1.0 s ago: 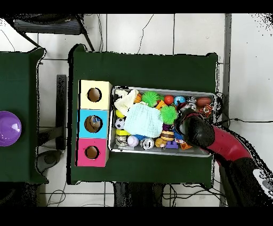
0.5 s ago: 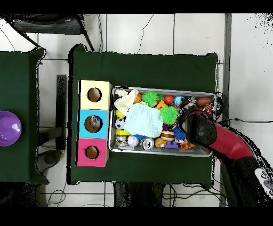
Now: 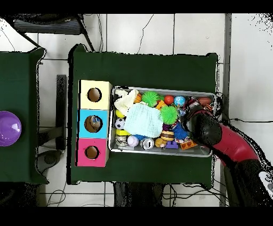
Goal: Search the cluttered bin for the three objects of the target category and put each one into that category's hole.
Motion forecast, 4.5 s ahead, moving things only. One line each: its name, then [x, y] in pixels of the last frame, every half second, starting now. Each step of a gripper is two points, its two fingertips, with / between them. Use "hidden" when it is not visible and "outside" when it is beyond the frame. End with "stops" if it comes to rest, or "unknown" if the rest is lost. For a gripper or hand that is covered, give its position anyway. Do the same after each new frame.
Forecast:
gripper: [191, 101]/[195, 108] [190, 99]/[194, 107] [181, 101]/[183, 108] [174, 107]/[175, 115] [177, 111]/[177, 119] [181, 112]/[181, 120] [180, 109]/[181, 117] [181, 110]/[181, 118] [181, 113]/[182, 121] [185, 112]/[185, 120]

